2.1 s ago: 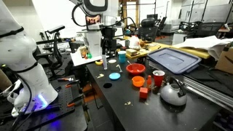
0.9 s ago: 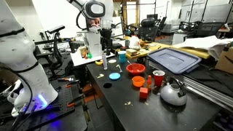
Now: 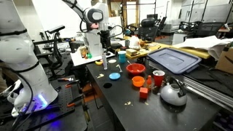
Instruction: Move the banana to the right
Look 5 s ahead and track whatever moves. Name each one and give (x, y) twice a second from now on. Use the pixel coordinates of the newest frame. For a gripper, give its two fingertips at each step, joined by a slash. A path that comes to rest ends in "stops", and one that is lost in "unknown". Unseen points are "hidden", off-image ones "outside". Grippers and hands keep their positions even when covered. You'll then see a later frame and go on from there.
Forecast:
gripper: (108, 51)/(104, 48) (108, 49)/(105, 46) (107, 48)/(104, 45) (105, 49)/(103, 46) (104, 52)/(103, 49) (102, 56)/(101, 53) (99, 58)/(99, 55) (96, 62)/(97, 59) (94, 63)/(94, 61) (95, 63)/(95, 60) (98, 64)/(98, 61)

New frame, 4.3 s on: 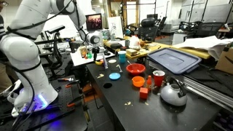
yellow banana: (99, 63) (99, 62) (100, 62) (101, 62) (102, 61) (104, 60) (106, 59) (110, 58) (114, 59) (119, 61) (122, 65)
white tube: (105, 61) (106, 60) (107, 60) (114, 62) (117, 63) stops
silver fork: (120, 68) (120, 68) (120, 68) (115, 64) (106, 67) (103, 69) stops
gripper: (94, 63)/(95, 60) (97, 64)/(98, 61) (99, 65)/(99, 63) (101, 63)/(101, 62) (103, 62)/(103, 61) (105, 61)/(105, 60) (107, 60)/(107, 59) (111, 59)/(111, 58) (115, 60)/(115, 59) (120, 63)/(121, 62) (123, 68)/(125, 67)

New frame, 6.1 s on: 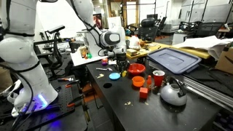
yellow banana: (124, 74) (125, 77) (127, 82) (129, 87) (131, 92) stops
gripper: (122, 76)/(125, 76) (123, 80)/(127, 80) (124, 86)/(127, 85) (122, 90)/(127, 89) (121, 82)/(131, 80) (122, 70)/(130, 66) (121, 62)/(127, 58) (120, 55)/(125, 51) (116, 50)/(119, 46) (114, 45)/(114, 41) (108, 41)/(105, 38)

